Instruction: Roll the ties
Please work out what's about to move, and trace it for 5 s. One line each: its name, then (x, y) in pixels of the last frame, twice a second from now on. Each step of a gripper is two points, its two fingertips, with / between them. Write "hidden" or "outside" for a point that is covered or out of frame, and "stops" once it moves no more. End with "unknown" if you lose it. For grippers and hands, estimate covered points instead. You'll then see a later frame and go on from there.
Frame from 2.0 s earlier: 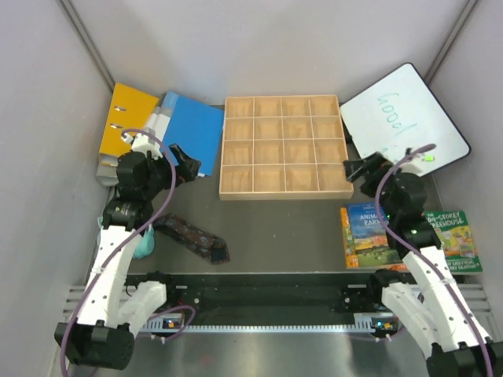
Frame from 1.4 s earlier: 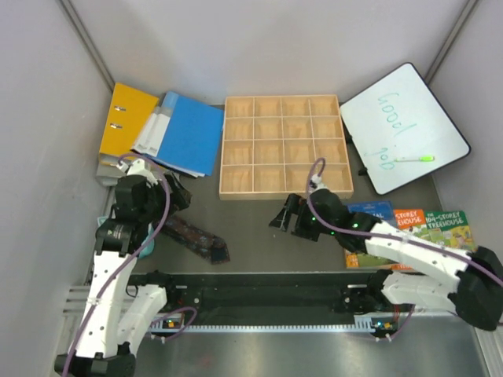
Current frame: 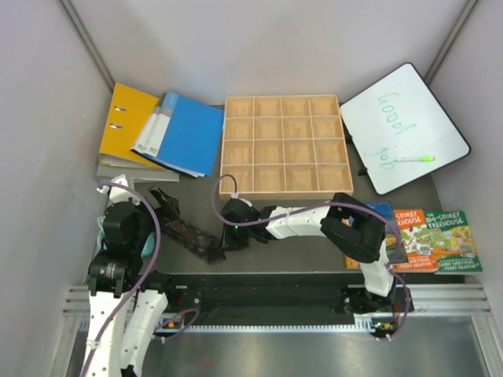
dark floral necktie: (191, 238) (191, 238) (224, 238) (262, 239) (278, 239) (280, 240) (280, 240) (280, 235) (278, 224) (277, 220) (294, 221)
robot's left gripper: (151, 210)/(176, 198) (151, 210)/(176, 198) (154, 209)/(177, 198) (180, 215)/(198, 206) (201, 231)/(212, 226) (210, 232)/(221, 229) (218, 233)/(225, 231) (219, 233)/(219, 233) (195, 205)/(195, 205) (177, 210)/(177, 210) (188, 215)/(188, 215)
robot's right gripper: (220, 248)/(224, 249) (220, 248)/(220, 248) (275, 243)/(275, 243) (312, 241)/(312, 241) (318, 241)/(318, 241) (320, 242)/(320, 242) (320, 242)/(320, 242) (320, 242)/(320, 242) (342, 225)/(342, 225) (361, 219)/(361, 219) (383, 207)/(383, 207)

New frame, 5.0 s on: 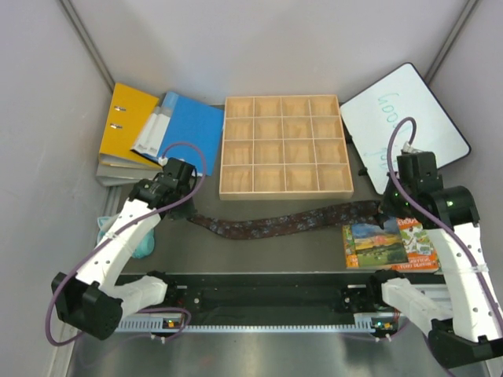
dark floral necktie: (295, 221) (308, 225) (308, 225) (307, 225) (306, 223) (305, 218) (308, 219) (316, 228) (320, 233) (312, 233) (311, 233)
blue Animal Farm book: (376, 233) (376, 233) (376, 233) (376, 233) (376, 230) (375, 228) (375, 228) (375, 228) (372, 227) (368, 224) (367, 225)
robot's left gripper: (188, 215)/(188, 215) (198, 227)/(198, 227) (196, 223)/(196, 223) (197, 220)/(197, 220) (197, 219)/(197, 219) (197, 219)/(197, 219) (197, 219)/(197, 219) (209, 229)/(209, 229) (208, 234)/(215, 231) (195, 223)/(205, 219) (200, 228)/(208, 226)
robot's right gripper: (383, 207)/(383, 207) (388, 200)/(418, 212) (367, 210)/(389, 230) (368, 217)/(379, 239) (371, 211)/(376, 228) (370, 209)/(373, 216) (371, 209)/(371, 209) (401, 230)/(401, 230) (393, 221)/(400, 242) (375, 209)/(387, 227) (366, 220)/(385, 239)

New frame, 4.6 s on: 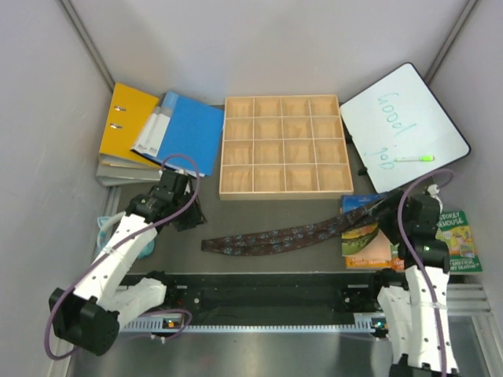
robot's left gripper: (195, 225)/(205, 221) (198, 228)/(207, 226) (199, 227)/(205, 226) (214, 242)/(220, 240) (213, 245)/(226, 242) (207, 245)/(221, 242) (195, 238)/(206, 233) (190, 234)/(201, 229) (192, 222)/(205, 219) stops
robot's right gripper: (368, 207)/(382, 224) (373, 209)/(393, 230) (361, 214)/(379, 231) (352, 210)/(366, 223) (356, 213)/(369, 226) (359, 211)/(370, 223) (378, 211)/(386, 223) (391, 215)/(397, 226) (386, 220)/(390, 229) (390, 220)/(390, 220) (396, 223)/(396, 223)

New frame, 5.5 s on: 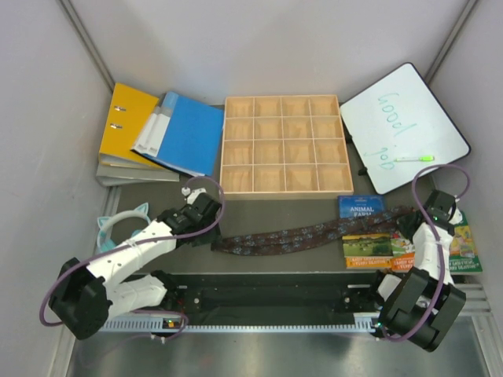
robot's left gripper: (206, 240)/(218, 237) (208, 246)/(218, 243) (203, 240)/(211, 237) (207, 249)/(215, 246) (214, 245)/(215, 245) (213, 248)/(214, 247) stops
robot's right gripper: (401, 230)/(401, 230) (398, 228)/(399, 230) (395, 218)/(404, 237) (397, 211)/(405, 229) (398, 209)/(406, 226) (400, 204)/(407, 220) (400, 203)/(403, 210) (394, 200)/(397, 208) (388, 201)/(389, 208) stops

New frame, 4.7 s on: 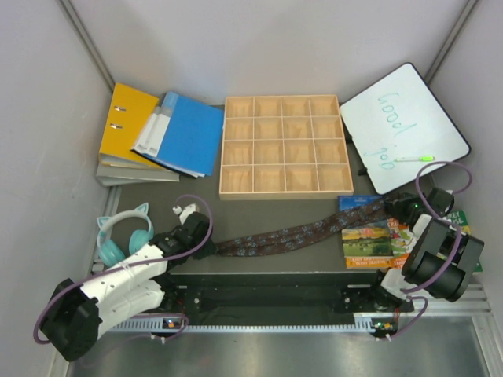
robot's left gripper: (215, 249)/(216, 248) (214, 247)/(215, 246) (210, 237)/(211, 236) (207, 227)/(209, 227) (199, 216)/(217, 206) (200, 230)/(214, 222) (202, 236)/(213, 229) (202, 234)/(212, 229) (207, 226)/(213, 223) (204, 228)/(210, 225) (202, 229)/(209, 226)
robot's right gripper: (388, 202)/(388, 203) (398, 201)/(398, 201) (401, 208)/(401, 208) (396, 214)/(396, 214) (389, 204)/(396, 222) (372, 199)/(382, 215) (351, 206)/(361, 216) (351, 208)/(360, 218) (349, 210)/(358, 219) (309, 226)/(315, 228) (269, 221)/(273, 222)

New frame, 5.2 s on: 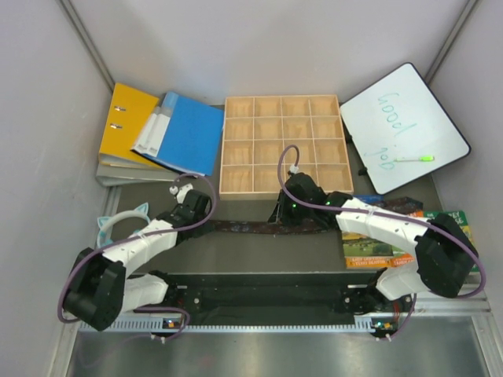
dark floral necktie: (324, 224) (325, 223) (325, 223) (321, 224) (315, 225) (313, 225) (313, 225) (315, 224) (317, 223) stops
robot's left gripper: (205, 229)/(209, 227) (209, 225)/(212, 223) (212, 222)/(212, 222) (205, 230)/(205, 230) (201, 237)/(201, 237) (202, 231)/(202, 231) (208, 232)/(208, 232) (216, 229)/(216, 229) (229, 230)/(229, 230) (238, 230)/(239, 230) (243, 230)/(249, 228)
robot's right gripper: (269, 221)/(273, 222) (268, 224)/(271, 224) (262, 225)/(264, 225) (231, 229)/(232, 229) (223, 234)/(223, 234) (221, 235)/(221, 235) (216, 231)/(216, 231) (234, 221)/(234, 221) (262, 208)/(262, 208) (271, 214)/(271, 214) (273, 214)/(273, 214)

